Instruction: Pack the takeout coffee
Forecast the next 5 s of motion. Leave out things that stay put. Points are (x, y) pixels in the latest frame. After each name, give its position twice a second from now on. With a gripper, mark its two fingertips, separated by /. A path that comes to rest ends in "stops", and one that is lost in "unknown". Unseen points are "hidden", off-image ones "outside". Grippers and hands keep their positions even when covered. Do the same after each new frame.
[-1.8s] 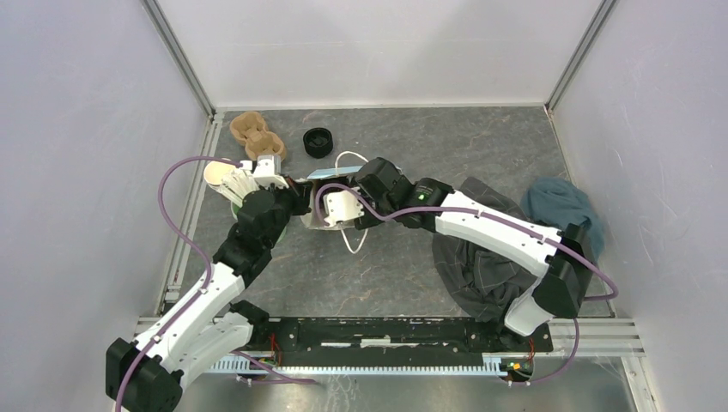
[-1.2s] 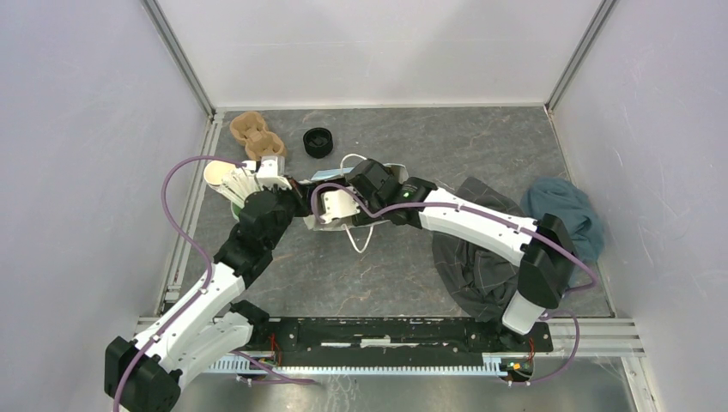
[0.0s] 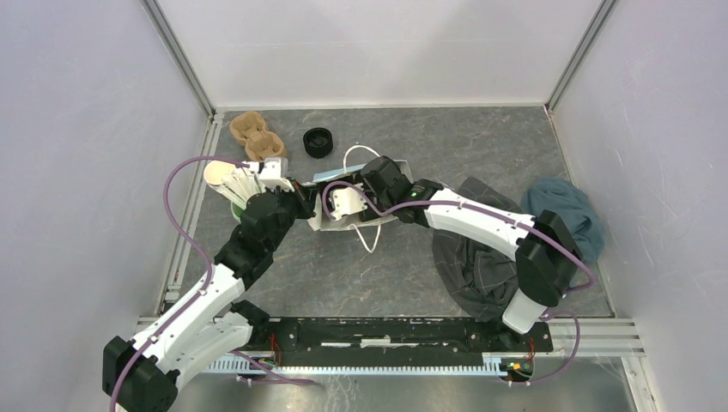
light blue paper bag: (359, 198) (359, 198) (359, 197) (360, 196) (362, 196) (366, 200) (366, 209) stops
robot's left gripper: (318, 186)/(318, 186) (318, 186)/(318, 186) (318, 186)/(318, 186) (318, 187)/(318, 187) (319, 189)/(319, 189) (326, 193)/(326, 193) (326, 198)/(326, 198) (327, 199)/(327, 199) stops
robot's right gripper: (381, 195)/(377, 171) (381, 195)/(377, 171) (382, 193)/(379, 169) (382, 193)/(379, 169) (380, 192)/(378, 168) (385, 199)/(383, 174) (393, 211)/(390, 186) (388, 211)/(386, 186) (387, 207)/(385, 182) (386, 210)/(385, 186) (387, 220)/(387, 194)

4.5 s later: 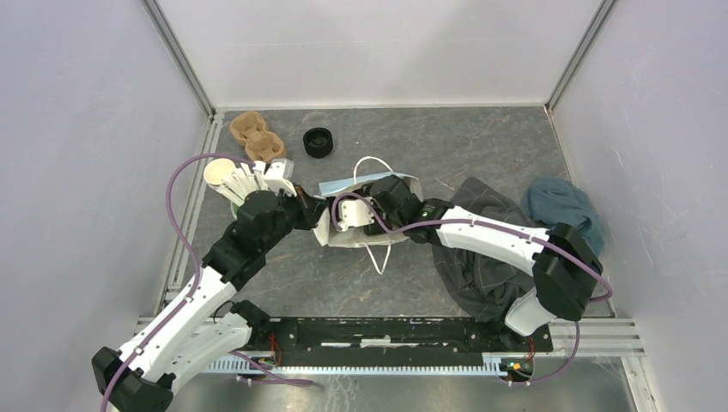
light blue paper bag: (367, 211) (368, 213) (369, 215) (363, 214) (359, 212) (358, 208) (357, 206) stops
robot's left gripper: (327, 201)/(327, 201) (330, 204)/(330, 204) (330, 206)/(330, 206) (321, 205)/(321, 205) (311, 197)/(316, 196) (288, 177)/(311, 176) (283, 174)/(306, 173) (273, 180)/(294, 180) (273, 182)/(293, 182) (279, 179)/(298, 177) (281, 181)/(299, 177)
robot's right gripper: (386, 211)/(385, 187) (388, 221)/(388, 196) (386, 231)/(387, 205) (381, 234)/(381, 208) (376, 231)/(376, 207) (373, 230)/(373, 206) (373, 227)/(374, 204) (369, 227)/(371, 204) (364, 221)/(368, 198) (364, 217)/(370, 194) (369, 219)/(378, 189)

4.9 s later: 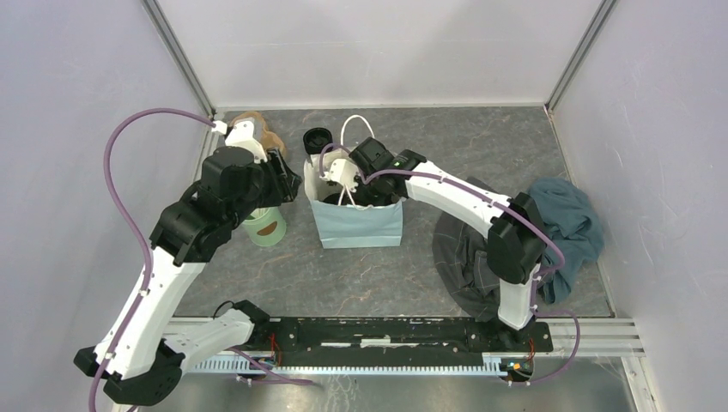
white wrapped straw: hidden hidden hidden (262, 196) (262, 196) (262, 196) (264, 196) (261, 178) (269, 164) (304, 172) (338, 180)
robot's left gripper: (282, 180)/(300, 177) (283, 181)/(301, 178) (286, 181)/(307, 178) (275, 167)/(304, 160) (264, 180)/(280, 176) (258, 183)/(276, 181) (267, 180)/(269, 180) (258, 153)/(258, 153) (229, 115)/(229, 115) (256, 109)/(256, 109) (316, 142)/(316, 142)
robot's right gripper: (369, 218)/(377, 189) (362, 203)/(375, 173) (359, 166)/(381, 135) (411, 138)/(450, 120) (437, 160)/(477, 143) (438, 166)/(477, 147) (439, 166)/(479, 147) (435, 167)/(473, 147) (437, 156)/(477, 138) (440, 148)/(483, 136) (448, 146)/(492, 137)

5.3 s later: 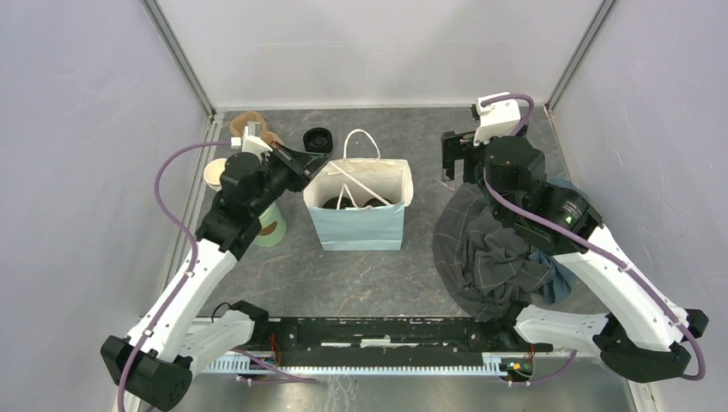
white wrapped straw: hidden hidden (259, 191) (259, 191) (259, 191) (262, 192) (262, 191) (259, 181) (276, 148) (325, 147) (366, 174)
robot's left gripper: (328, 155)/(328, 155) (329, 178)/(339, 165) (269, 172)/(296, 161) (255, 172)/(266, 170) (256, 175)/(263, 174) (259, 173)/(268, 171) (260, 173)/(262, 173) (253, 158)/(253, 158) (226, 94)/(226, 94) (296, 129)/(296, 129) (339, 156)/(339, 156)
robot's right gripper: (446, 147)/(490, 138) (443, 148)/(487, 139) (440, 152)/(483, 142) (435, 155)/(477, 144) (435, 155)/(476, 144) (433, 156)/(475, 144) (432, 156)/(474, 145) (431, 157)/(472, 145) (428, 156)/(469, 143) (431, 154)/(472, 143) (437, 153)/(480, 143)

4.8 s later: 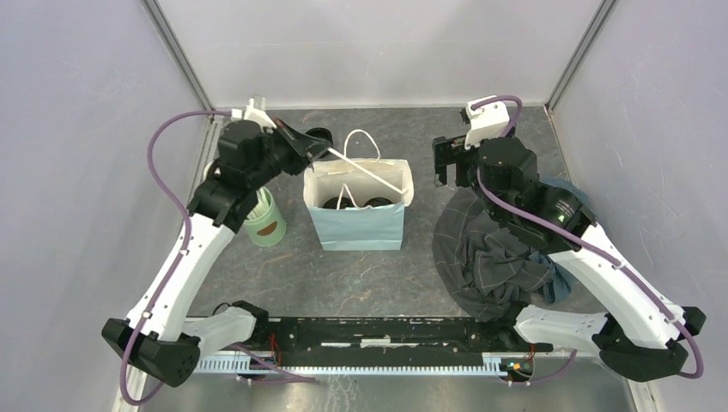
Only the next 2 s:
white wrapped straw: (365, 171) (369, 180) (357, 189) (348, 194) (347, 195)
robot's left gripper: (329, 143)/(329, 143) (336, 158)/(336, 158) (333, 160)/(333, 160) (305, 163)/(329, 144) (272, 123)/(305, 109)
robot's right gripper: (436, 153)/(479, 142) (438, 154)/(480, 144) (437, 154)/(479, 144) (438, 155)/(480, 145) (451, 146)/(496, 138)

